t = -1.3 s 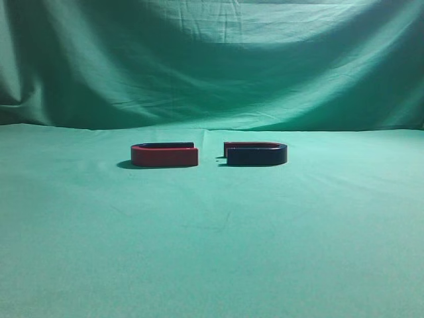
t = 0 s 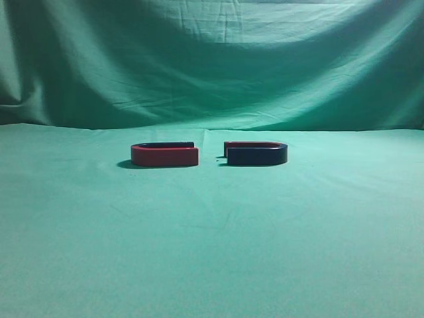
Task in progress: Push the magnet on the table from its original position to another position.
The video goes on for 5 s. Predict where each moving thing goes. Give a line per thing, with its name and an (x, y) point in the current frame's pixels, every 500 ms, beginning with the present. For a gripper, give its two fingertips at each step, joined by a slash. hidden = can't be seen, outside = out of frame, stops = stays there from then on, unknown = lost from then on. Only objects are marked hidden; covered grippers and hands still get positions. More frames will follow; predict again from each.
red and blue horseshoe magnet: (256, 153) (256, 153) (256, 153) (256, 153) (256, 153) (255, 153) (240, 153) (232, 153) (228, 154) stops
robot's right gripper: outside outside outside outside (328, 117)/(328, 117) (298, 154)/(298, 154) (275, 157)/(275, 157) (263, 142)/(263, 142) outside outside outside

